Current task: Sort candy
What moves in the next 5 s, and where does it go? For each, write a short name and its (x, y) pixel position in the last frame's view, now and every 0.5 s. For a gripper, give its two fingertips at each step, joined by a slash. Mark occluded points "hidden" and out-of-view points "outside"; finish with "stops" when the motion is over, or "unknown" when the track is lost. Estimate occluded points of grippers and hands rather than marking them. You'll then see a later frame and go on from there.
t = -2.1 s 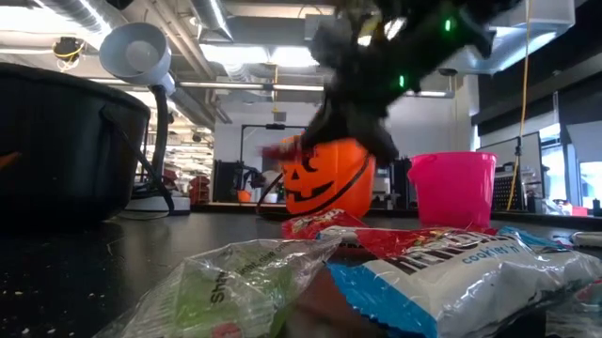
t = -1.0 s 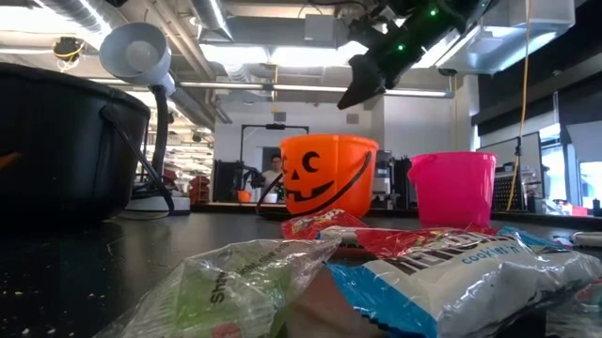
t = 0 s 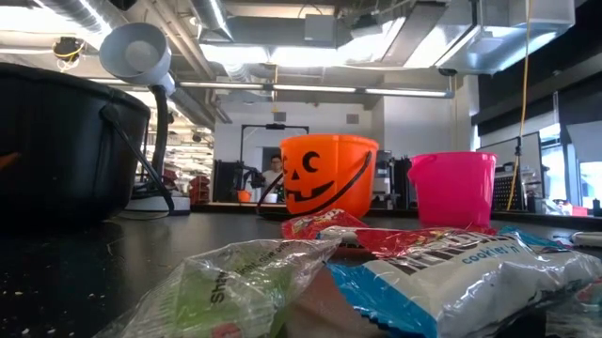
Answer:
red candy packet: (322, 224) (322, 224) (322, 224) (324, 221) (331, 211) (337, 193) (339, 139) (340, 96) hidden hidden hidden
right gripper: outside outside outside (336, 218)/(329, 210) (342, 210)/(335, 204) (346, 193)/(340, 188) (345, 140)/(340, 136) (345, 98)/(340, 95) (351, 102)/(344, 97) (369, 84)/(364, 79) (402, 55)/(395, 47)

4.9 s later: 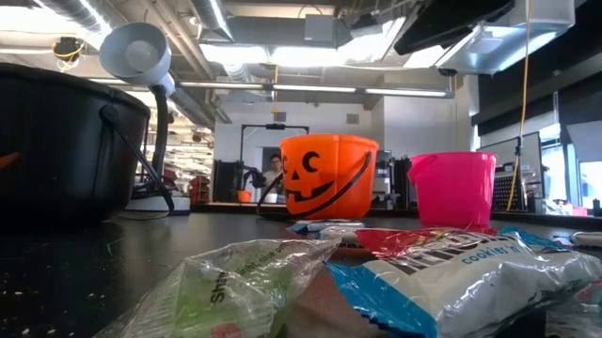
right gripper: (402, 54)/(394, 47) (404, 56)/(396, 49) (406, 58)/(399, 52) (406, 59)/(400, 53) (406, 59)/(400, 53) (406, 59)/(400, 53) (409, 47)/(403, 42) (413, 36)/(406, 31) (399, 29)/(392, 25) (387, 27)/(380, 23) (382, 23)/(375, 19)

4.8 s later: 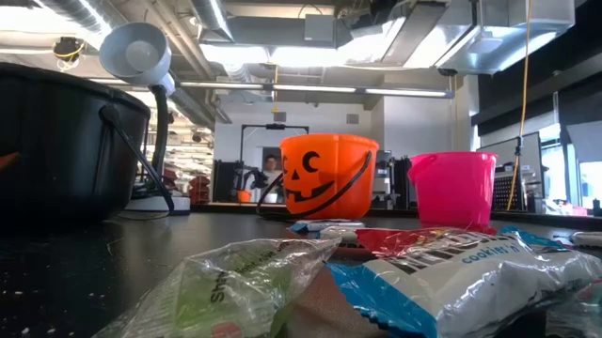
orange candy in clear wrapper: hidden hidden (239, 222) (233, 222) (229, 222) (229, 222) (233, 221) (254, 134) (334, 62) (411, 71) hidden
right gripper: (380, 23)/(373, 20) (384, 22)/(378, 19) outside (340, 58)/(334, 53) (302, 122)/(296, 114) (256, 217)/(249, 208) (241, 247)/(236, 239) (266, 149)/(261, 143) (347, 68)/(342, 63) (420, 73)/(416, 70) (460, 77)/(456, 74)

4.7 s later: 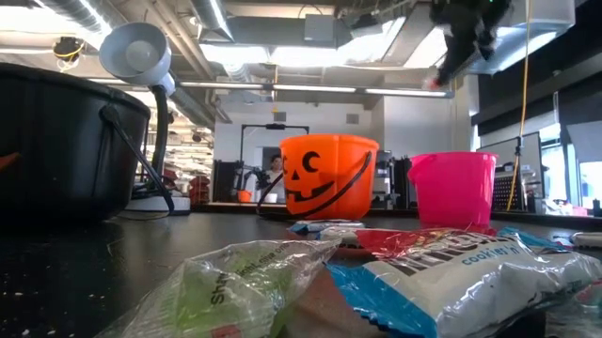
white and blue Hershey's bar: (588, 239) (588, 239) (588, 239) (588, 239) (588, 239) (588, 239) (588, 239) (588, 240) (587, 241) (587, 241) (564, 188)
right gripper: (440, 84)/(436, 82) (473, 73)/(468, 69) (505, 61)/(500, 57) (530, 62)/(524, 57) (550, 71)/(543, 65) (571, 112)/(565, 104) (593, 200)/(592, 191) (600, 237)/(600, 228) (600, 240)/(600, 232) (600, 244)/(600, 237) (579, 194)/(575, 185)

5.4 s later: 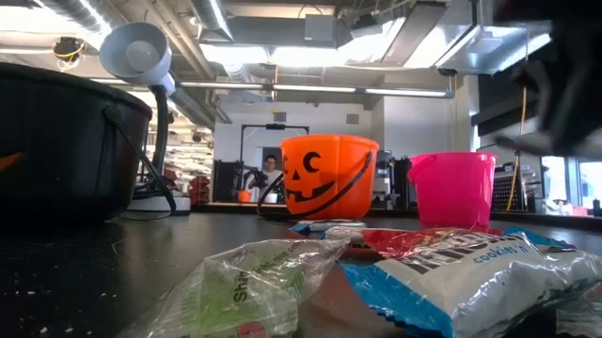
white and blue Hershey's bar: (546, 146) (475, 40) (436, 6) (413, 3) (412, 5) (410, 7) (404, 4) (382, 19) (242, 16) (114, 47) (94, 53)
right gripper: (561, 153)/(553, 144) (475, 40)/(469, 33) (463, 6)/(456, 0) outside outside (438, 12)/(429, 3) (435, 4)/(426, 0) outside outside outside outside
left gripper: outside outside outside (364, 7)/(361, 0) (369, 13)/(368, 0) (374, 20)/(376, 0) (378, 2)/(378, 0) (371, 4)/(369, 0) outside (114, 26)/(106, 22) (101, 30)/(90, 25)

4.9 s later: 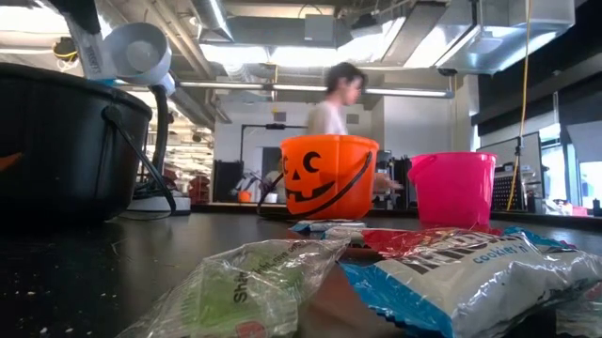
white and blue Hershey's bar: hidden hidden hidden hidden hidden hidden hidden hidden hidden (450, 32) (407, 16)
left gripper: (95, 33)/(87, 29) (127, 21)/(102, 8) outside outside outside outside outside outside outside outside outside

